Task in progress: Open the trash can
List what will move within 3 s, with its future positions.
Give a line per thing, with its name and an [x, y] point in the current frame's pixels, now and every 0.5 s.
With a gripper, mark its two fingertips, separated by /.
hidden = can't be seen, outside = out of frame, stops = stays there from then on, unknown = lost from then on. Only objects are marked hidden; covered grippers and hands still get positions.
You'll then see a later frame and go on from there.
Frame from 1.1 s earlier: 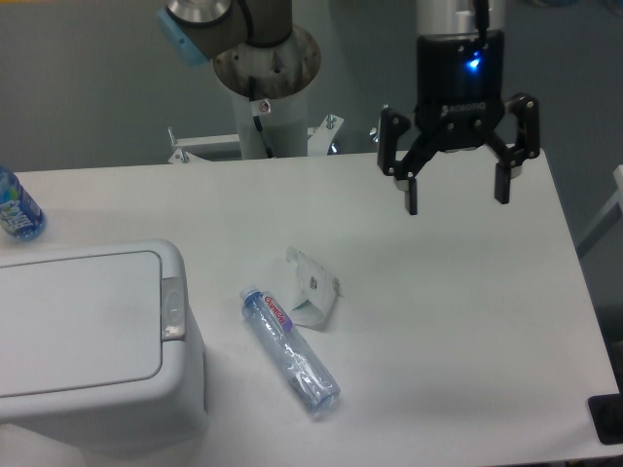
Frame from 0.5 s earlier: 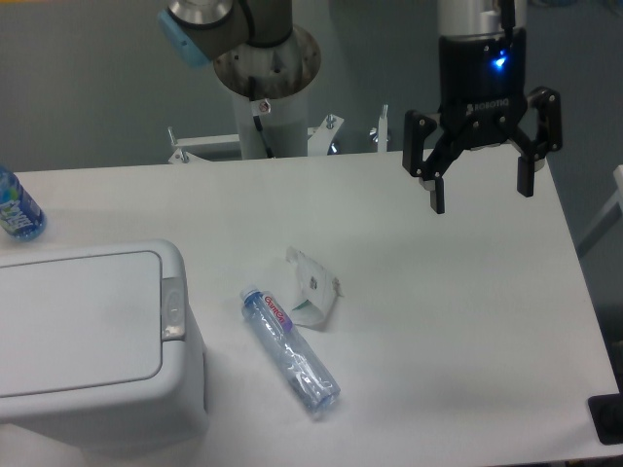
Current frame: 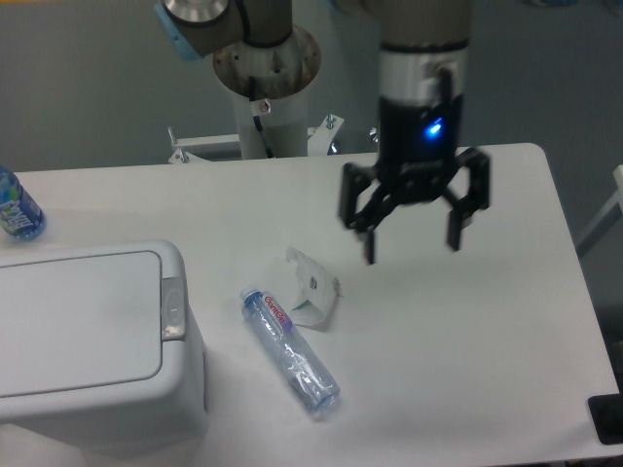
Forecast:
gripper: [456, 245]/[379, 257] [352, 295]/[275, 300] [305, 298]/[228, 302] [275, 300]/[197, 301] [263, 305]/[185, 305] [264, 309]/[188, 310] [264, 310]/[188, 310]

